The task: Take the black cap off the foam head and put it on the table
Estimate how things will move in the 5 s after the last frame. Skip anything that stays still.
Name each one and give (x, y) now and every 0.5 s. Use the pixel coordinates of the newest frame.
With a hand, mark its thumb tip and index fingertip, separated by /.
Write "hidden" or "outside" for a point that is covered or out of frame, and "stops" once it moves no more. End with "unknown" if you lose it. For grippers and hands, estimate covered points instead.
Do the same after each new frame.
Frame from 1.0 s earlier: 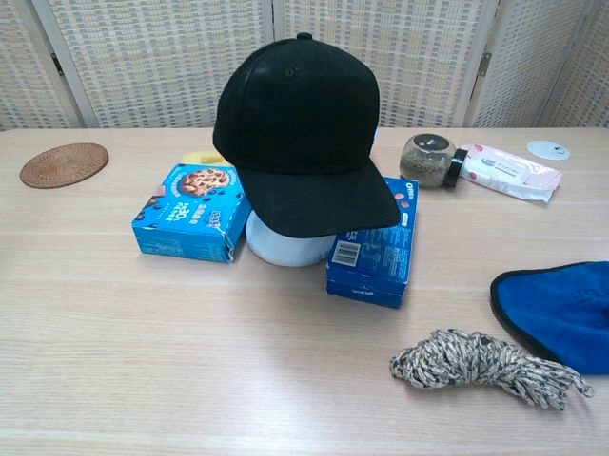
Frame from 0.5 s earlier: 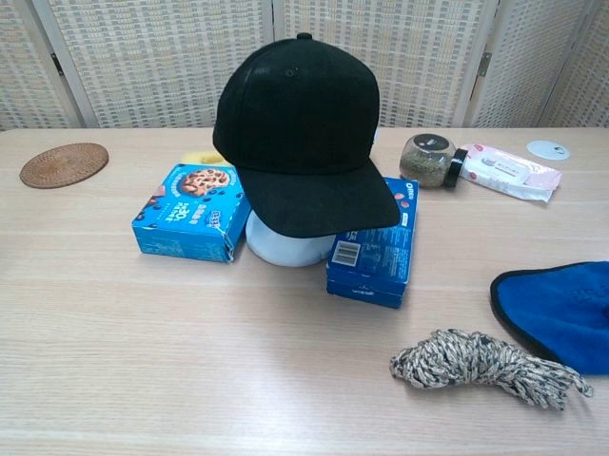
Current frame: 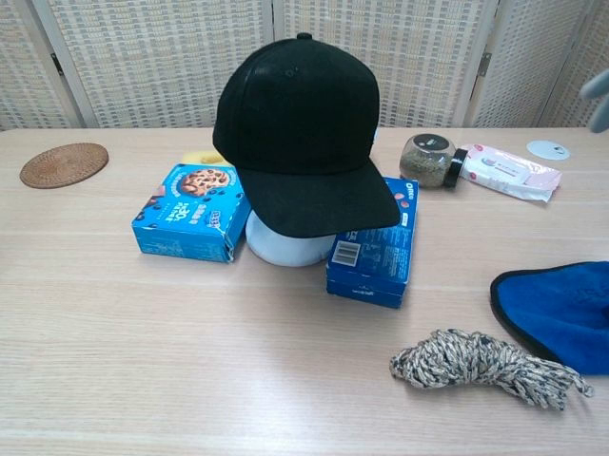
black baseball cap: (303, 136) (303, 136) (303, 136) (301, 135) (296, 133) (291, 130) (289, 121) (285, 108) (279, 89) (277, 78) (277, 46)
white foam head: (293, 160) (293, 160) (293, 160) (292, 159) (289, 158) (286, 157) (285, 156) (285, 155) (285, 152) (288, 151) (294, 147)
five-fingered robot hand: (607, 206)/(593, 128) (502, 220)/(461, 150) (439, 234)/(401, 168) (405, 234)/(363, 160) (377, 232)/(328, 145) (360, 219)/(325, 157) (358, 184)/(350, 162) (361, 144)/(358, 126) (357, 86)/(361, 73) (362, 42)/(365, 26) (373, 0)/(376, 0)

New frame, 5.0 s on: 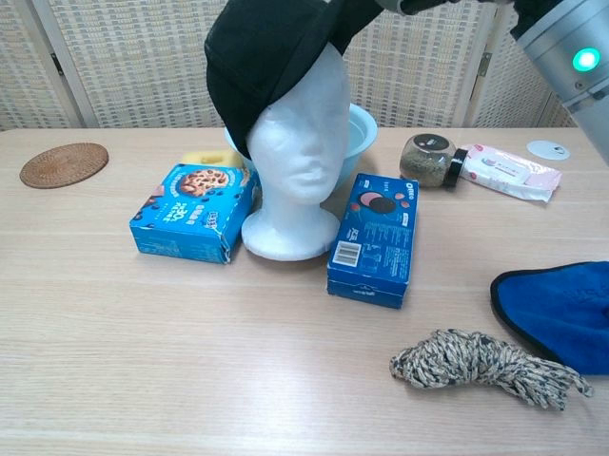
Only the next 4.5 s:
black baseball cap: (277, 46) (281, 9) (344, 5) (409, 21) (410, 62) (415, 115) (436, 148) (459, 188) (466, 192) (466, 192)
white foam head: (294, 147) (291, 152) (283, 163) (284, 161) (287, 161) stops
five-fingered robot hand: (373, 0)/(376, 0) outside outside outside (477, 32)/(478, 27) (483, 110)/(474, 78) (519, 177)/(482, 101) (578, 223)/(507, 121) outside outside

